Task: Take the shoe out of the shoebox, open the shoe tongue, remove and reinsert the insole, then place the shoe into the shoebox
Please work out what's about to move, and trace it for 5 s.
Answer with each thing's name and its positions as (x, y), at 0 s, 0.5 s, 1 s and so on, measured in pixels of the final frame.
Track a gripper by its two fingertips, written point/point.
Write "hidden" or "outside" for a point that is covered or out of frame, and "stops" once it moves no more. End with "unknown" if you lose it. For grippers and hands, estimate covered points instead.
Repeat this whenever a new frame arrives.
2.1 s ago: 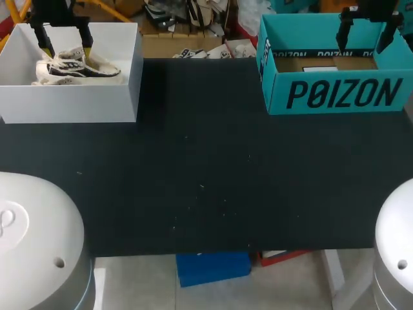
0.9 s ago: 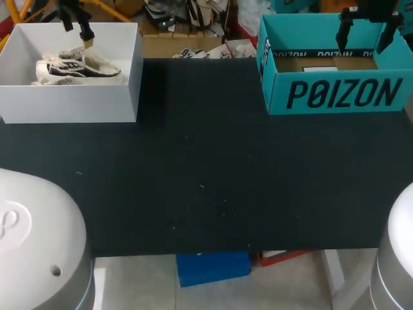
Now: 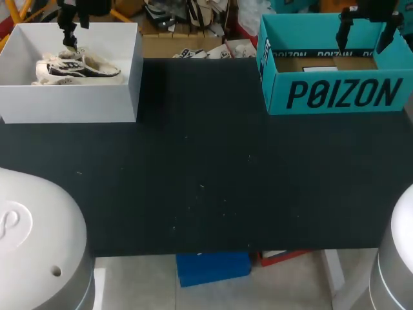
black and white canvas shoe: (72, 92) (72, 92) (72, 92) (72, 92) (72, 92) (72, 92) (72, 92) (70, 89) (67, 80) (67, 62) (66, 42)
robot's left gripper: (85, 29)/(74, 50) (73, 44)/(57, 62) (68, 56)/(58, 71) (64, 65)/(57, 80) (70, 71)/(65, 84) (74, 78)/(69, 90) (75, 84)/(71, 94) (76, 89)/(76, 90) (75, 77)/(75, 77) (75, 54)/(75, 54) (75, 33)/(75, 34)

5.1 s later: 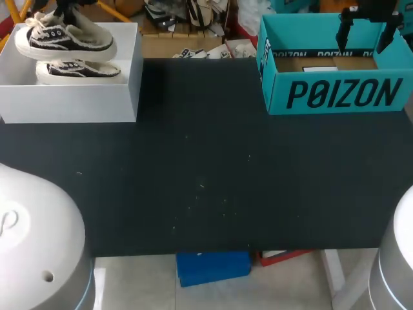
black and white canvas shoe: (65, 37) (74, 32) (108, 37) (148, 60) (162, 96) (175, 123) (183, 142) (185, 148) stops
robot's left gripper: (74, 30)/(74, 30) (81, 23)/(81, 23) (117, 22)/(116, 23) (158, 49)/(157, 49) (173, 86)/(173, 87) (181, 116)/(181, 116) (191, 135)/(191, 136) (193, 135)/(192, 141) (199, 107)/(192, 128) (171, 99)/(163, 122) (149, 102)/(141, 128)

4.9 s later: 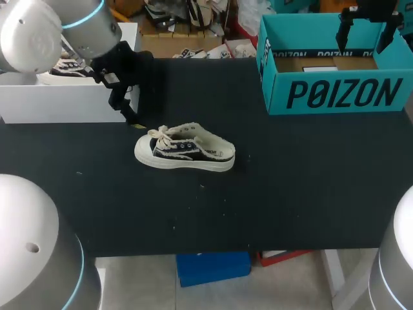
robot's left gripper: (153, 102)/(144, 128) (141, 102)/(134, 129) stops
robot's right gripper: (342, 53)/(375, 52) (342, 53)/(375, 52) (342, 53)/(375, 52) (317, 68)/(346, 58) (312, 85)/(334, 64) (305, 97)/(324, 75) (294, 118)/(307, 91) (270, 132)/(280, 105) (261, 136)/(270, 110) (254, 147)/(258, 119) (239, 157)/(241, 131)

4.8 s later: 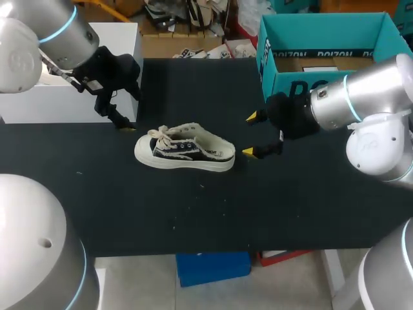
robot's left gripper: (141, 102)/(134, 129) (141, 102)/(134, 129) (141, 103)/(134, 129) (141, 102)/(134, 129) (141, 102)/(134, 129) (141, 102)/(134, 129) (141, 102)/(134, 129) (141, 102)/(134, 129) (146, 110)/(143, 136) (154, 112)/(165, 136) (156, 115)/(173, 135)
robot's right gripper: (244, 152)/(247, 125) (229, 162)/(232, 136) (220, 167)/(224, 142) (215, 168)/(219, 144) (213, 170)/(217, 146) stops

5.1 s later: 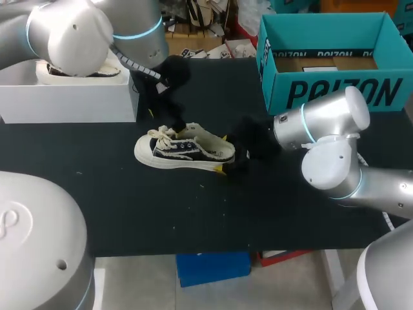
robot's left gripper: (159, 116)/(179, 134) (167, 123)/(195, 135) (173, 127)/(201, 140) (171, 132)/(199, 147) (176, 135)/(195, 146) (188, 140)/(189, 140) (184, 129)/(184, 130) (167, 127)/(167, 128) (160, 126)/(161, 126) (154, 132)/(154, 132) (149, 134)/(158, 135)

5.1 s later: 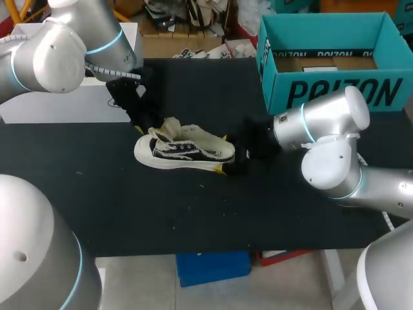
robot's left gripper: (150, 131)/(163, 133) (170, 105)/(185, 115) (195, 119)/(196, 124) (194, 122)/(194, 122) (190, 119)/(190, 119) (189, 126)/(189, 126) (191, 126)/(191, 126) (188, 130)/(188, 130) (187, 143)/(187, 143) (189, 155)/(189, 155) (191, 161)/(191, 161)

